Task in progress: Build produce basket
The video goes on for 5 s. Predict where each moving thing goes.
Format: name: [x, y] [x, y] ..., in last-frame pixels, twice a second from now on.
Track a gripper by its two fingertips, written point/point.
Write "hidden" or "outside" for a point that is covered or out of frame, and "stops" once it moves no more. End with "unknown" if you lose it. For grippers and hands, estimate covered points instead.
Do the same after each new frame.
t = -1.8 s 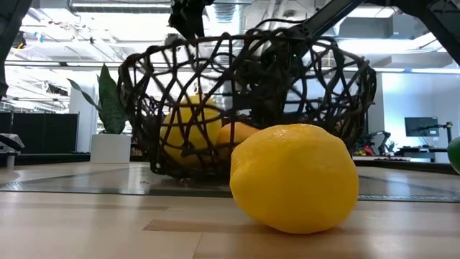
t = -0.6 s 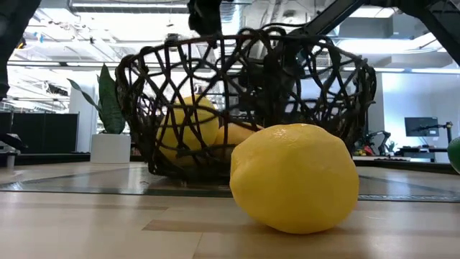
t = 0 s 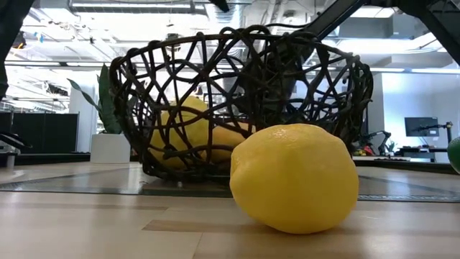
black wire basket: [241, 106] [239, 110] [239, 110] [239, 110] [239, 110] [239, 110] [239, 110] [239, 110] [244, 106] [254, 112] [255, 115]
yellow lemon with green stem: [294, 178] [294, 178] [294, 178] [294, 178] [294, 178] [294, 178] [294, 178] [294, 178] [294, 178] [294, 178] [389, 175]
yellow pear: [183, 135] [178, 136] [178, 136] [178, 136] [167, 132] [171, 135] [174, 139] [175, 141] [181, 138] [206, 140] hidden
orange peach: [232, 144] [230, 145] [230, 145] [230, 145] [219, 145] [221, 145] [222, 145] [223, 145] [229, 147] hidden [257, 143]
rounded yellow fruit: hidden hidden [271, 63] [280, 88] [270, 117] [262, 126] [253, 135] [248, 140] [248, 140] [255, 142] hidden
robot's left gripper: [228, 10]/outside outside outside outside outside outside outside [177, 110]/outside [228, 128]/[315, 79] [262, 128]/[345, 77] [253, 242]/[382, 241]
robot's right gripper: [255, 153]/[256, 156] [259, 143]/[259, 145] [267, 59]/[268, 62] [281, 78]/[280, 82] [259, 85]/[267, 99] outside/[319, 6] outside outside outside outside outside

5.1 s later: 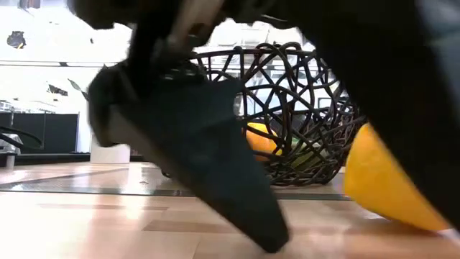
black wire basket: [255, 115] [257, 117] [257, 118] [257, 119] [260, 119] [261, 120] [261, 122] stops
yellow lemon with green stem: [408, 175] [427, 178] [414, 177] [410, 177] [410, 177] [407, 177] [405, 177] [402, 177] [399, 177] stops
yellow pear: hidden [213, 142] [211, 143] [212, 143] [216, 141] [219, 142] [221, 143] stops
round orange: hidden hidden hidden hidden hidden hidden hidden [457, 158] [459, 157] [414, 63] [353, 46]
robot's left gripper: [282, 248]/[444, 247] [344, 156]/outside [345, 157]/outside [347, 156]/outside [348, 154]/outside [341, 150]/[432, 127] [340, 150]/[424, 131] [351, 109]/outside [354, 9]/outside [319, 31]/outside [307, 31]/outside
robot's right gripper: outside outside outside outside outside outside outside outside outside outside [322, 39]/[327, 47]

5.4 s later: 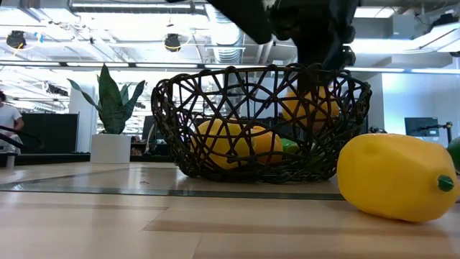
yellow lemon with green stem: [397, 178] [397, 178] [397, 178] [397, 178] [397, 178] [397, 178] [359, 177] [299, 175] [295, 175] [295, 175] [287, 174]
round orange: [310, 106] [299, 147] stops
robot's left gripper: [266, 40]/outside [209, 36]/outside [200, 33]/[213, 4] [212, 33]/[218, 8] [204, 38]/[207, 16] [204, 38]/[208, 17] [205, 41]/[210, 20] [198, 42]/[202, 22] outside [383, 27]/outside [314, 111]/[268, 121]
robot's right gripper: [303, 96]/[312, 101] [292, 49]/[311, 72] outside [416, 116]/[416, 116] [402, 131]/[402, 131] [430, 135]/[430, 135] [420, 184]/[420, 184] [326, 152]/[326, 152] outside outside outside

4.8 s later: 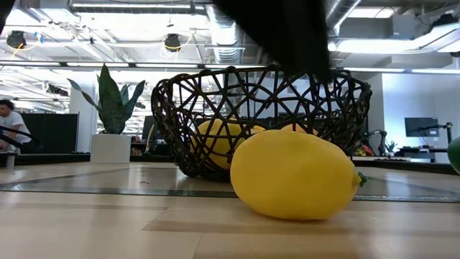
yellow lemon with green stem: [295, 175] [277, 173] [253, 157] hidden [244, 1] [241, 73] [242, 113] [274, 120] [285, 124] stops
robot's left gripper: [329, 73]/[297, 61] [310, 154]/[277, 187] [291, 172]/[278, 187] outside outside [255, 80]/[259, 78] [256, 122]/[260, 120] [269, 101]/[283, 90] [304, 26]/outside outside outside

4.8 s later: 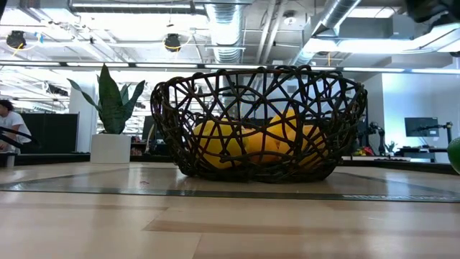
dark green avocado: [459, 155] [458, 156] [457, 156] [451, 156] [447, 156] stops
robot's right gripper: outside outside outside outside [457, 129]/[459, 132] [433, 67]/[440, 92] [440, 36]/[446, 82] [432, 45]/[438, 85] [435, 37]/[436, 81] [443, 32]/[438, 80] outside/[454, 135]

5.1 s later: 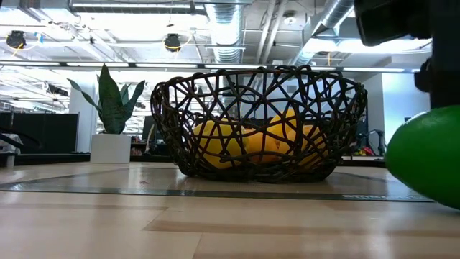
dark green avocado: [446, 158] [439, 159] [437, 159] [437, 159] [418, 134] [358, 86] [295, 43] [295, 68] [264, 73] [229, 78] [226, 93]
robot's right gripper: [444, 73]/[444, 134] outside/[457, 165] outside outside outside/[453, 153] outside/[397, 6] [303, 8]/[308, 25] [301, 63]/[307, 65] [251, 66]/[260, 74] [234, 70]/[243, 82] [231, 84]/[239, 99]

